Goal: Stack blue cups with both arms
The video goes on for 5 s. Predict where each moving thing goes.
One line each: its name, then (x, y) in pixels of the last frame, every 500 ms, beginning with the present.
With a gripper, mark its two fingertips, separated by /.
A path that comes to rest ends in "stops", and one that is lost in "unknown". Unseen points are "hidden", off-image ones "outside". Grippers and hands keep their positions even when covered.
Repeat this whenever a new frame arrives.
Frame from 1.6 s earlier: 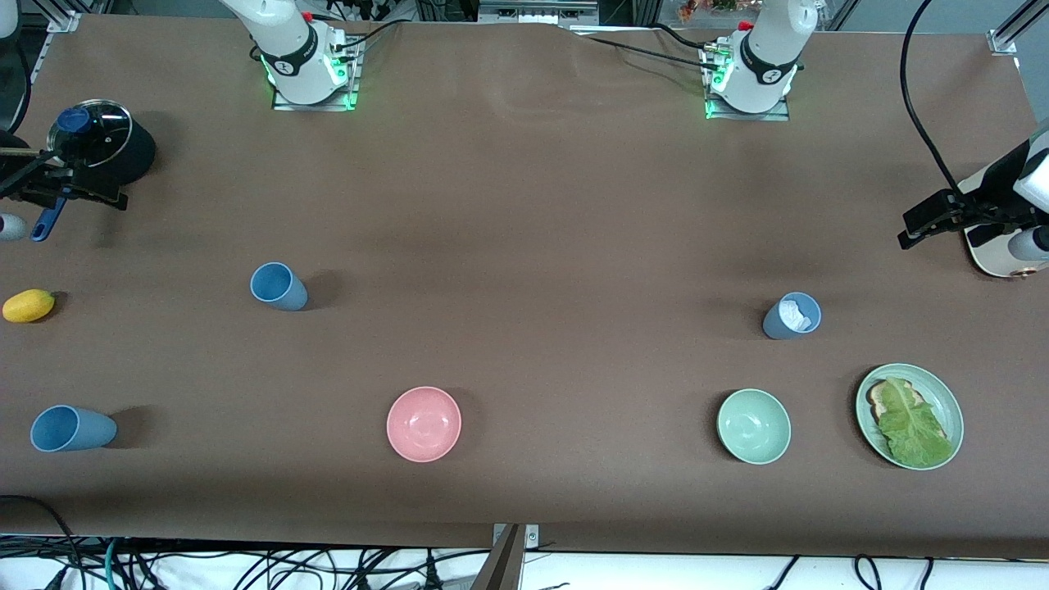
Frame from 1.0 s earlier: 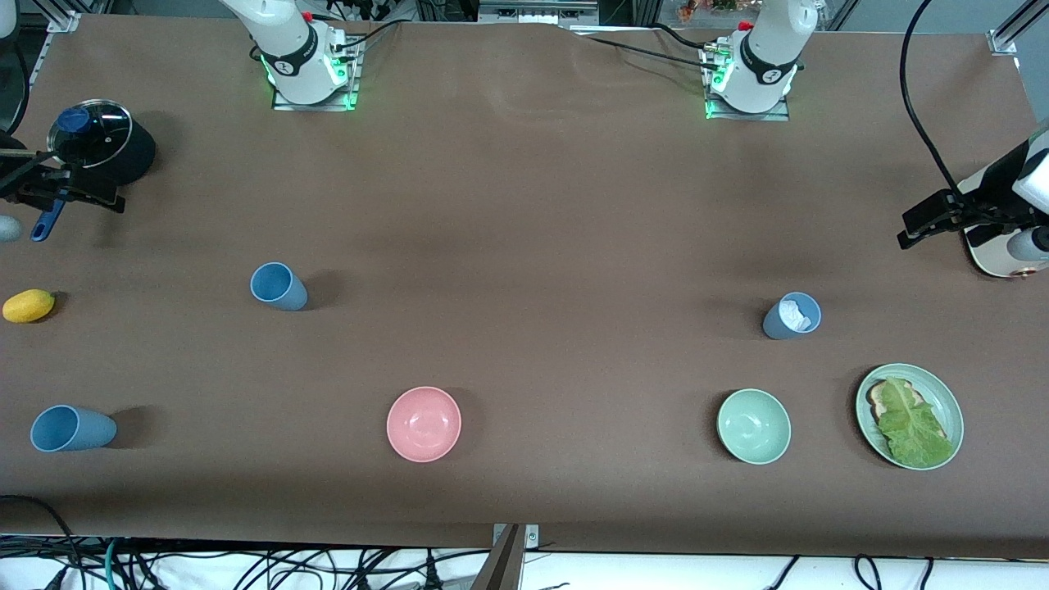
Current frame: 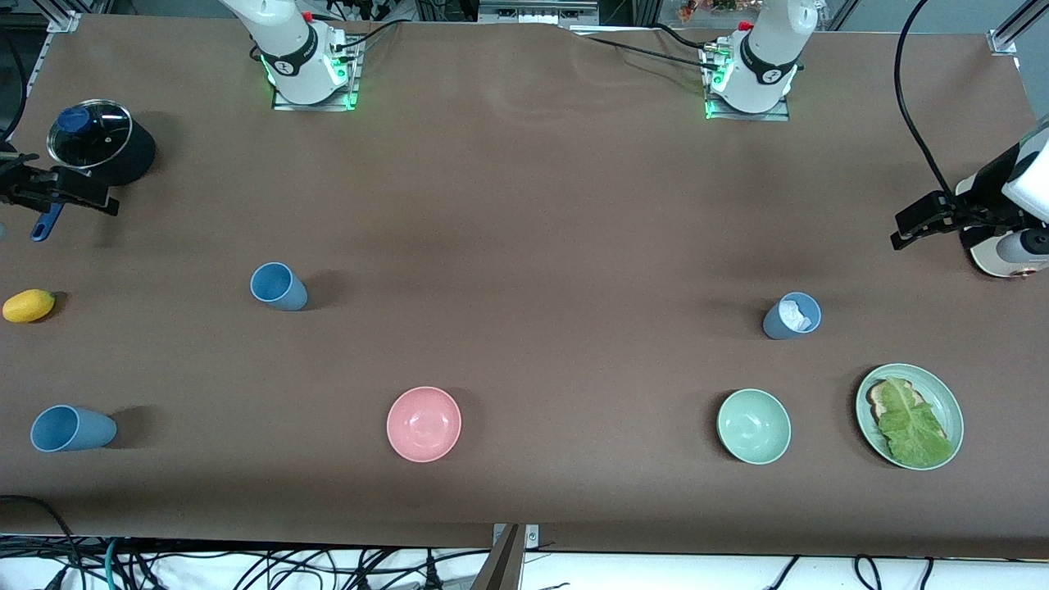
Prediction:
robot's left gripper: (895, 243)/(960, 242) (895, 243)/(959, 242) (895, 243)/(959, 242) (895, 243)/(959, 242) (895, 243)/(959, 242) (895, 243)/(959, 242) (894, 243)/(958, 242) (894, 244)/(958, 243) (876, 296)/(929, 290) (833, 331)/(879, 324) (802, 330)/(845, 325)
robot's right gripper: (51, 207)/(114, 210) (56, 209)/(119, 211) (56, 209)/(120, 211) (56, 209)/(120, 211) (55, 209)/(119, 211) (55, 209)/(119, 211) (55, 209)/(119, 211) (56, 217)/(120, 219) (117, 242)/(177, 239) (161, 276)/(216, 271) (193, 290)/(242, 286)

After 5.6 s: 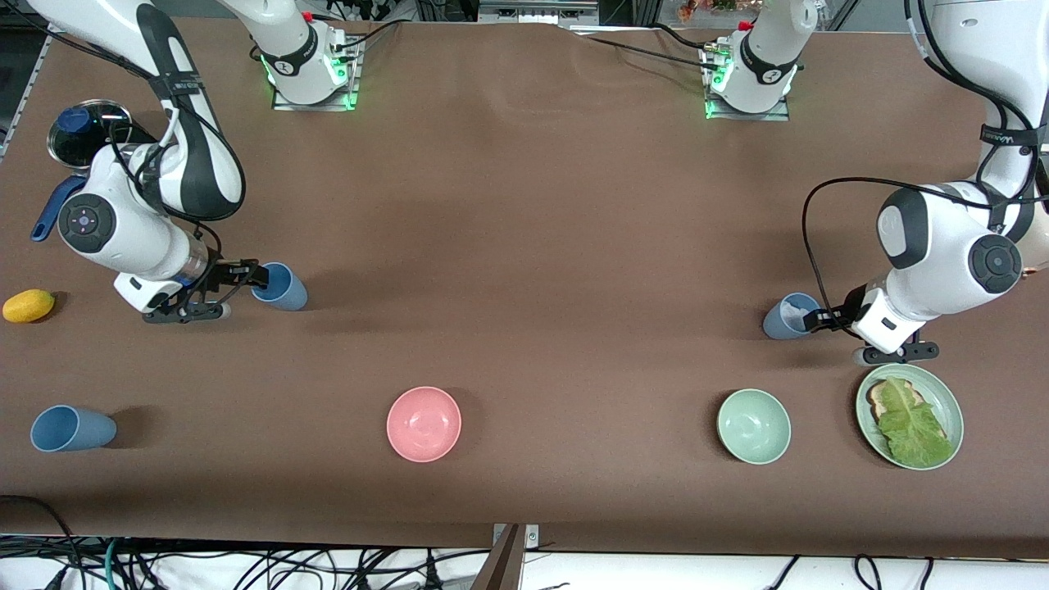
blue cup: (279, 287) (279, 287) (279, 287) (277, 289) (265, 291) (221, 267) (208, 239) (259, 243) (353, 257) (445, 254) (518, 258)
blue cup with white contents: (792, 316) (792, 316) (791, 316) (786, 318) (764, 322) (640, 306) (574, 291) (558, 288) stops
robot's left gripper: (810, 327)/(831, 325) (807, 319)/(833, 317) (803, 314)/(827, 313) (805, 313)/(809, 313) (786, 319)/(786, 319) (649, 294)/(649, 294) (577, 277)/(577, 277) (577, 303)/(602, 296) (655, 333)/(702, 319) (763, 340)/(811, 332) (843, 322)/(896, 318)
robot's right gripper: (216, 288)/(261, 285) (231, 287)/(265, 285) (249, 287)/(262, 287) (255, 287)/(257, 287) (237, 290)/(239, 290) (195, 271)/(197, 271) (152, 229)/(155, 229) (231, 240)/(234, 241) (327, 254)/(330, 255) (422, 239)/(424, 240) (496, 242)/(499, 243)

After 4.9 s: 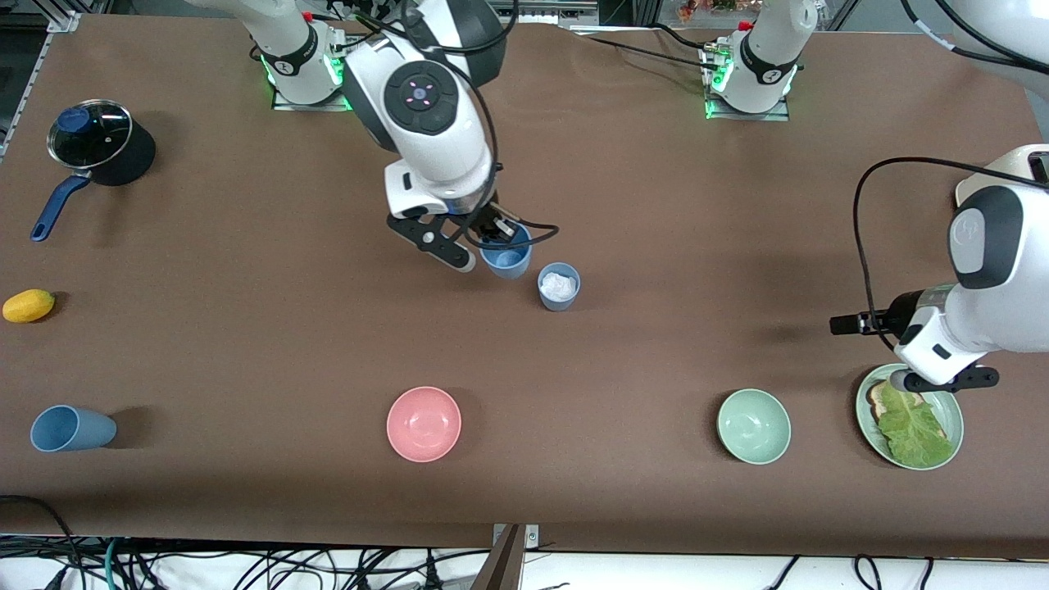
blue cup: (506, 251) (550, 277) (559, 277) stops
robot's left gripper: (832, 326)/(884, 321) (895, 315)/(951, 307) (893, 269)/(955, 264) (874, 248)/(937, 246) (871, 251)/(933, 249) stops
robot's right gripper: (483, 236)/(485, 238) (529, 260)/(531, 261) (539, 260)/(542, 261) (538, 264)/(540, 265) (538, 263)/(540, 265) (539, 255)/(541, 257) (526, 255)/(542, 269) (434, 263)/(481, 291) (262, 269)/(318, 289) (165, 240)/(224, 259) (163, 234)/(222, 253)

